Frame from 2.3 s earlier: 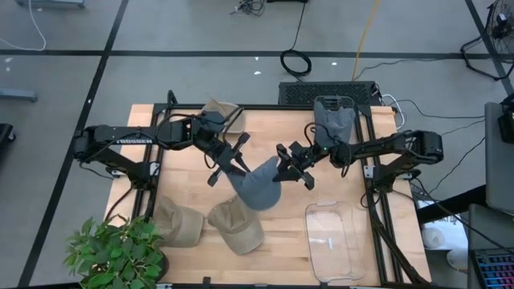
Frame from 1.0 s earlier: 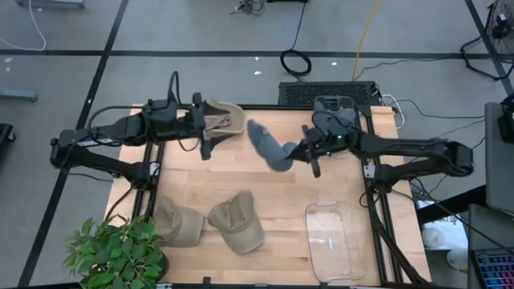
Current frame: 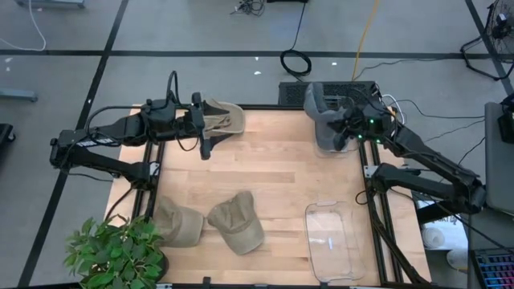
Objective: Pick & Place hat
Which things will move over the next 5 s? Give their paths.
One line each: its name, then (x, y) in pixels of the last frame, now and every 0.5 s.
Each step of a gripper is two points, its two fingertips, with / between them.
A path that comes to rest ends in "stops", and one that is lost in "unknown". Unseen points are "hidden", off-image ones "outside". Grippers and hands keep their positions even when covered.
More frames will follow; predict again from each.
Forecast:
blue-gray cap: (323, 106) (325, 110) (328, 113) (331, 116) (336, 116) (339, 117) (339, 118) (338, 118) (338, 118) (342, 118) (344, 119)
robot's right gripper: (329, 122)/(329, 122) (329, 134)/(329, 134) (335, 137)/(335, 137) (343, 131)/(343, 131) (354, 133)/(354, 133) (358, 134)/(358, 134) (355, 136)/(362, 133) (358, 124)/(367, 121) (354, 101)/(361, 98) (346, 123)/(346, 122) (347, 122)/(347, 122)

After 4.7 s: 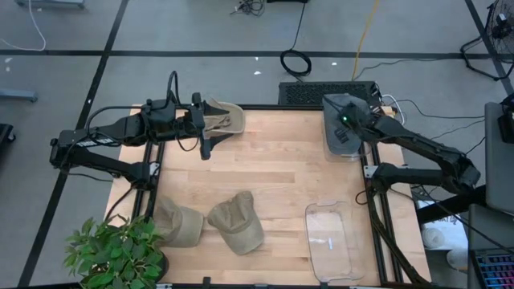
blue-gray cap: (345, 118) (343, 120) (341, 122) (340, 123) (338, 123) (339, 127) stops
robot's right gripper: (355, 118)/(355, 118) (349, 129)/(349, 129) (349, 122)/(349, 122) (344, 129)/(344, 129) (342, 139)/(342, 139) (339, 134)/(339, 134) (336, 141)/(336, 141) (336, 141)/(336, 141) (332, 128)/(332, 128) (310, 133)/(310, 133) (311, 136)/(311, 136)

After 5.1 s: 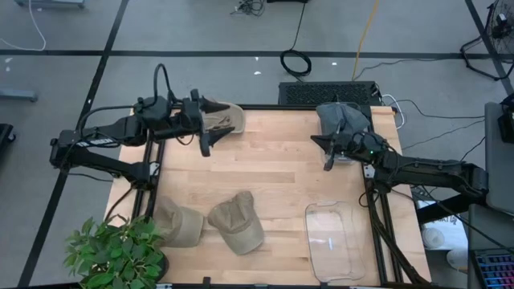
tan cap: (221, 118) (221, 118) (221, 118) (221, 118) (221, 118) (222, 122) (227, 141) (232, 161) (238, 169) (243, 171) (248, 172)
robot's left gripper: (230, 107)/(235, 128) (231, 108)/(237, 128) (195, 121)/(205, 134) (200, 129)/(208, 142) (201, 126)/(209, 139) (203, 125)/(211, 138) (201, 127)/(205, 132) (224, 154)/(225, 154) (241, 161)/(241, 161) (243, 163)/(243, 164) (244, 169)/(244, 170)
robot's right gripper: (311, 136)/(311, 136) (311, 136)/(311, 136) (311, 136)/(311, 136) (311, 136)/(311, 136) (311, 136)/(311, 136) (311, 137)/(311, 137) (311, 137)/(311, 137) (311, 137)/(311, 137) (308, 141)/(308, 141) (295, 150)/(295, 146) (271, 158)/(268, 148)

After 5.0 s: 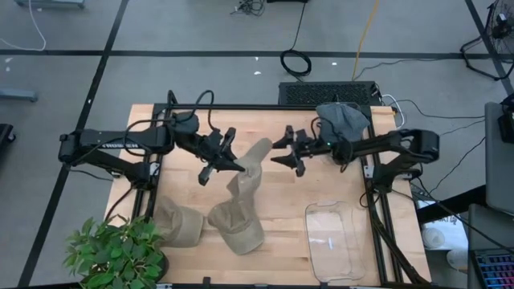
tan cap: (248, 172) (248, 175) (248, 173) (246, 152) (255, 134) (264, 106) (264, 103) (261, 107) (255, 109) (241, 108) (247, 141)
robot's left gripper: (244, 169)/(244, 170) (244, 170)/(243, 171) (247, 162)/(246, 165) (240, 109)/(241, 111) (221, 94)/(228, 101) (233, 104)/(241, 116) (244, 110)/(249, 123) (256, 116)/(259, 131) (259, 133)/(259, 134) (244, 135)/(244, 135) (241, 160)/(241, 161)
robot's right gripper: (271, 158)/(268, 148) (261, 164)/(256, 154) (268, 178)/(268, 178) (263, 152)/(263, 152) (267, 133)/(267, 133) (279, 119)/(279, 119) (282, 117)/(282, 117) (278, 126)/(278, 126) (272, 130)/(272, 128) (268, 145)/(269, 140) (279, 146)/(280, 140)

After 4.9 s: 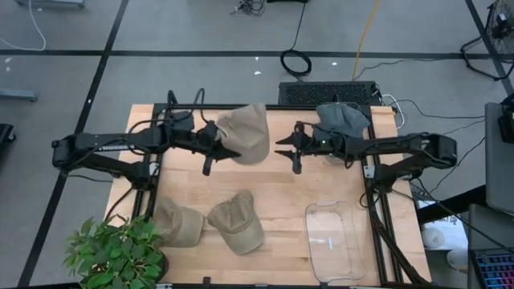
tan cap: (244, 134) (257, 167) (262, 183) (262, 185) (261, 185) (260, 184) (258, 182) (256, 185) (273, 184) (314, 195) (330, 224)
robot's left gripper: (241, 155)/(241, 155) (243, 184)/(243, 184) (246, 199)/(246, 199) (247, 198)/(247, 199) (248, 197)/(248, 198) (248, 196)/(247, 197) (249, 194)/(248, 195) (249, 192)/(249, 193) (242, 177)/(239, 181) (206, 142)/(204, 148) (199, 139)/(197, 146)
robot's right gripper: (275, 149)/(276, 142) (288, 142)/(289, 136) (284, 142)/(283, 136) (278, 164)/(274, 157) (266, 174)/(263, 164) (270, 170)/(267, 160) (264, 180)/(262, 172) (274, 190)/(274, 190) (289, 183)/(289, 183) (326, 197)/(326, 197) (346, 231)/(346, 231)

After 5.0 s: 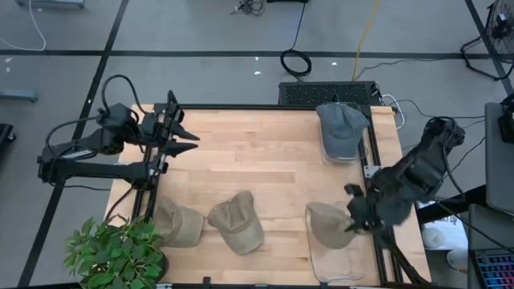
tan cap: (330, 224) (334, 245) (332, 250) (331, 253) (329, 251) (328, 249) (329, 248) (330, 244) (330, 241) (330, 241) (329, 245)
robot's right gripper: (346, 231)/(346, 231) (349, 254)/(349, 254) (346, 260)/(346, 260) (345, 261)/(345, 261) (337, 251)/(337, 251) (329, 247)/(328, 242) (331, 243)/(327, 232) (335, 233)/(334, 224) (343, 240)/(342, 236) (354, 254)/(354, 254) (352, 262)/(352, 262)

